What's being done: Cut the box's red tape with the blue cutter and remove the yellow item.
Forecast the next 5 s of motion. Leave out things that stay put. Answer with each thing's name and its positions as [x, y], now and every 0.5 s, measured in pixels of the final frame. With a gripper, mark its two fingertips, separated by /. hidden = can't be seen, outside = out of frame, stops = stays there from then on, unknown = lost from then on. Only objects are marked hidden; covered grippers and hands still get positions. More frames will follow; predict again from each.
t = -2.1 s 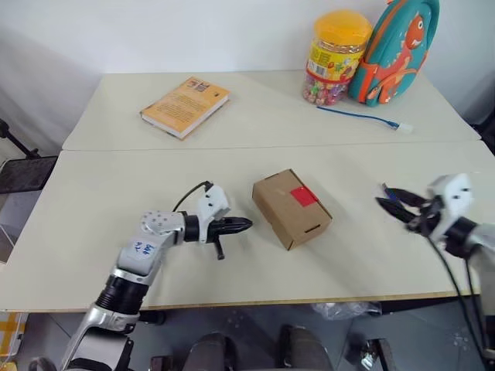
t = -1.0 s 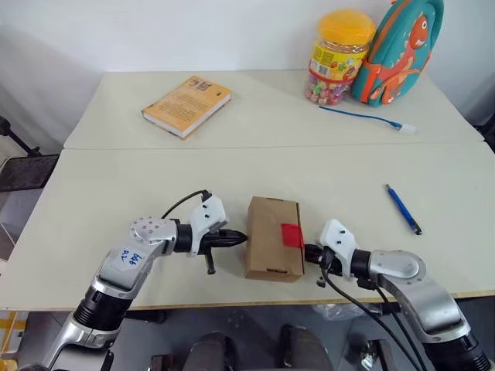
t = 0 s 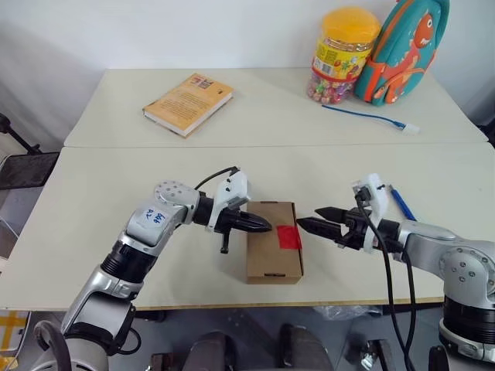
cardboard box with red tape: [274, 242] [277, 243] [281, 243] [287, 243] [291, 244] [292, 244] [292, 244] [293, 244] [306, 237] [340, 217] [355, 211]
left gripper: [272, 229]/[271, 226] [273, 230]/[273, 228] [275, 232]/[274, 229] [276, 233]/[275, 230] [280, 231]/[280, 229] [281, 232]/[280, 229] [282, 232]/[281, 230] [283, 233]/[283, 231] [293, 230]/[292, 227] [307, 225]/[306, 222] [303, 219]/[302, 217]
right gripper: [296, 221]/[314, 210] [299, 224]/[311, 216] [302, 226]/[307, 222] [310, 229]/[311, 227] [320, 242]/[321, 240] [323, 242]/[324, 240] [317, 240]/[317, 238] [308, 240]/[309, 237] [311, 231]/[311, 228] [339, 205]/[339, 202] [352, 195]/[353, 193]

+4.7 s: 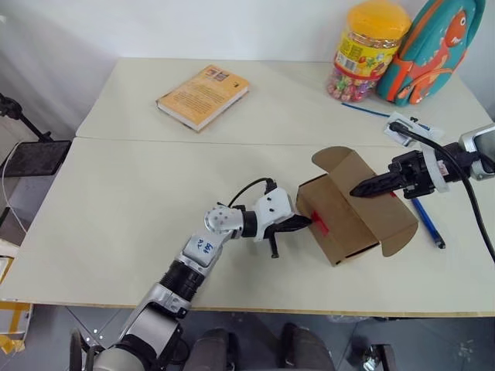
cardboard box with red tape: [354, 209] [355, 213] [356, 213] [353, 215] [344, 216] [336, 218] [334, 218] [334, 218] [336, 218] [340, 218] [342, 218]
left gripper: [312, 223]/[312, 220] [297, 217]/[296, 215] [335, 214]/[334, 211] [300, 226]/[297, 218] [247, 234]/[240, 219] [195, 243]/[183, 221] [222, 225]/[217, 196] [276, 228]/[281, 198] [286, 234]/[294, 211] [285, 228]/[291, 209] [286, 225]/[291, 209]
right gripper: [350, 194]/[350, 192] [354, 196]/[355, 194] [359, 196]/[360, 194] [373, 207]/[376, 195] [386, 222]/[395, 197] [400, 238]/[413, 198] [385, 262]/[402, 214] [369, 267]/[396, 224] [361, 265]/[390, 223] [358, 262]/[381, 219] [356, 261]/[376, 216]

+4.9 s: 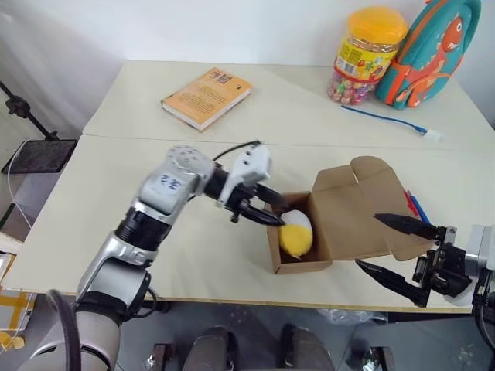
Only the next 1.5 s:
cardboard box with red tape: [343, 219] [339, 217] [336, 217] [329, 219]
yellow and white plush toy: [295, 233] [293, 233] [283, 211] [257, 136]
left gripper: [285, 223]/[289, 207] [292, 230]/[297, 216] [285, 210]/[290, 200] [248, 134]/[254, 127]
right gripper: [355, 260]/[374, 216] [361, 261]/[384, 218] [356, 256]/[382, 213] [325, 238]/[346, 195]

